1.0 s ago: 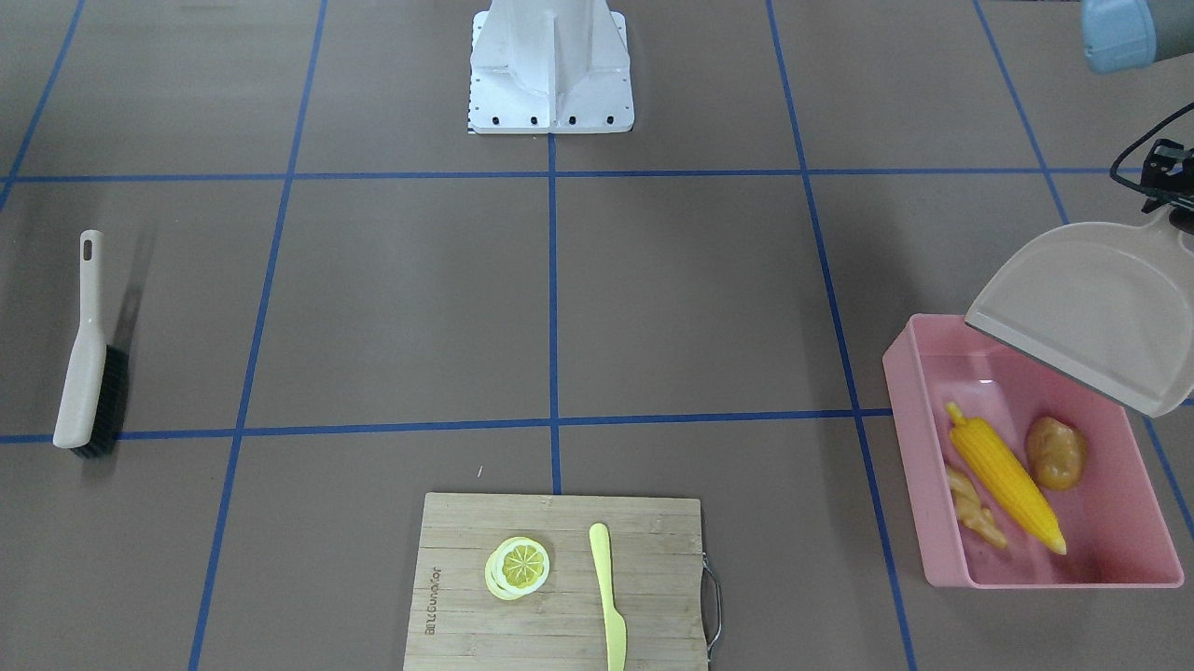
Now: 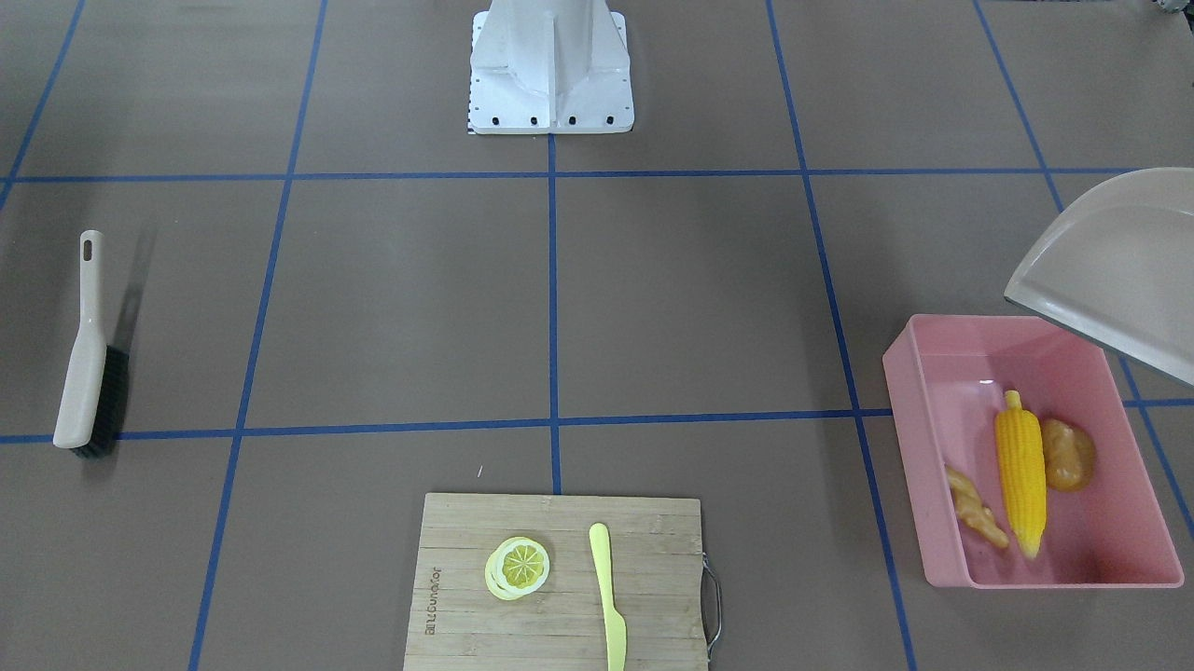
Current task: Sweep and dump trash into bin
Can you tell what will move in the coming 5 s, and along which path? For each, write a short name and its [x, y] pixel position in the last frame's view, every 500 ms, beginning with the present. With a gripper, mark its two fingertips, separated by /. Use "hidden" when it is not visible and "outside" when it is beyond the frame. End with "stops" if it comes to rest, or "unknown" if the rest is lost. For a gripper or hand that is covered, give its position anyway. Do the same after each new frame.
white plastic dustpan: [1131, 261] [1039, 264] [903, 250] [768, 235] [654, 224] [649, 224] stops
robot's left gripper: outside [1117, 183]/[1088, 163] [950, 217]/[933, 193] [805, 236]/[799, 213] [727, 227]/[725, 207] [723, 224]/[720, 204] [714, 224]/[711, 205] [714, 227]/[711, 206] [720, 236]/[711, 181] [748, 235]/[732, 178] [896, 274]/[838, 221]

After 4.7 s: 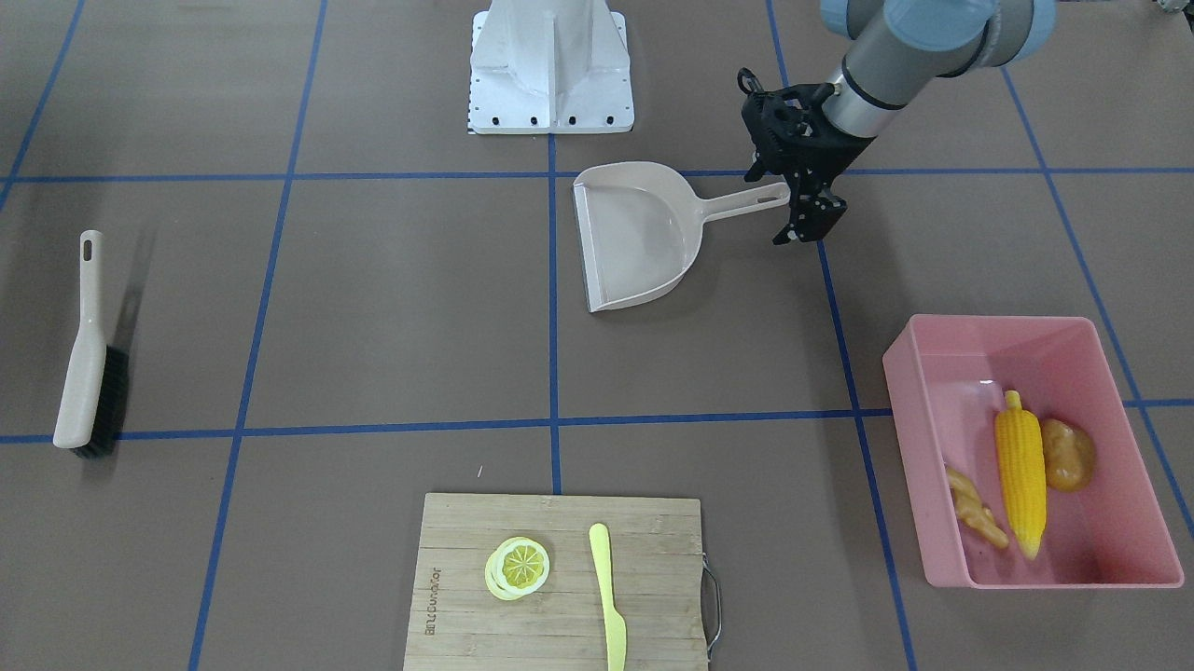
robot's left gripper: [775, 243]/[749, 186] [974, 284]/[902, 235] [1183, 271]/[1094, 245] outside outside outside outside outside outside outside outside

